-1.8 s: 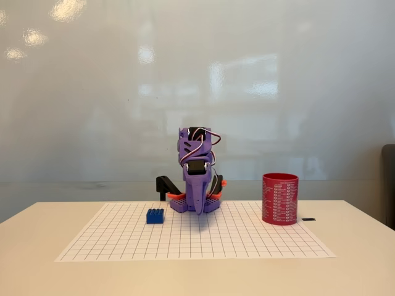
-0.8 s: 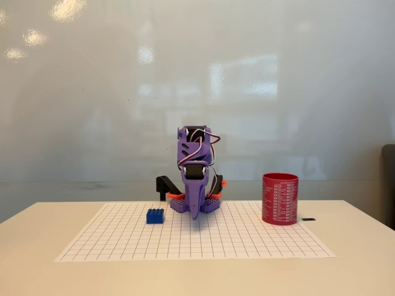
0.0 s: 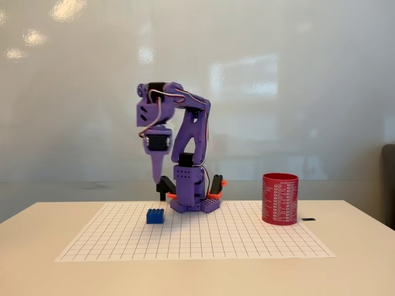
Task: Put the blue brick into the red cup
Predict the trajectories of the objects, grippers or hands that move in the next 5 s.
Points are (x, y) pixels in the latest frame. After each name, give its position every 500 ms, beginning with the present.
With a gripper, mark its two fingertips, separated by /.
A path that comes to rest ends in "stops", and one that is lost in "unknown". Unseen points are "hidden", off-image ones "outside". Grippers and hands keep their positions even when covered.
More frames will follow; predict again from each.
blue brick: (155, 216) (155, 216) (155, 216) (155, 216) (154, 216) (151, 214) (147, 213) (153, 157) (241, 149) (265, 145) (274, 151)
gripper: (159, 185)/(159, 185) (157, 193)/(157, 193) (160, 204)/(160, 204) (166, 200)/(164, 209) (163, 204)/(154, 226) (161, 213)/(160, 219) (153, 210)/(151, 214) (157, 160)/(158, 158) (237, 153)/(246, 149) (266, 148)/(277, 143) (273, 149)/(284, 144)

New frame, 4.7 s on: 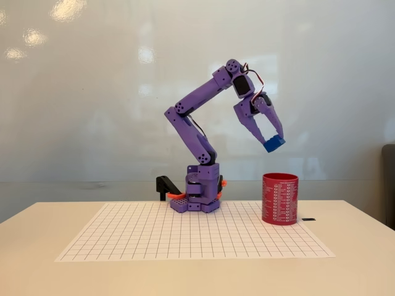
blue brick: (274, 144) (275, 155) (270, 165) hidden hidden hidden hidden hidden hidden hidden hidden
gripper: (268, 146)/(280, 142) (270, 158)/(281, 154) (265, 167)/(277, 164) (261, 159)/(306, 149) (265, 167)/(283, 162) (274, 166)/(274, 166) (232, 172)/(232, 172) (179, 130)/(179, 130) (191, 118)/(191, 118) (198, 172)/(198, 172) (196, 217)/(196, 217)

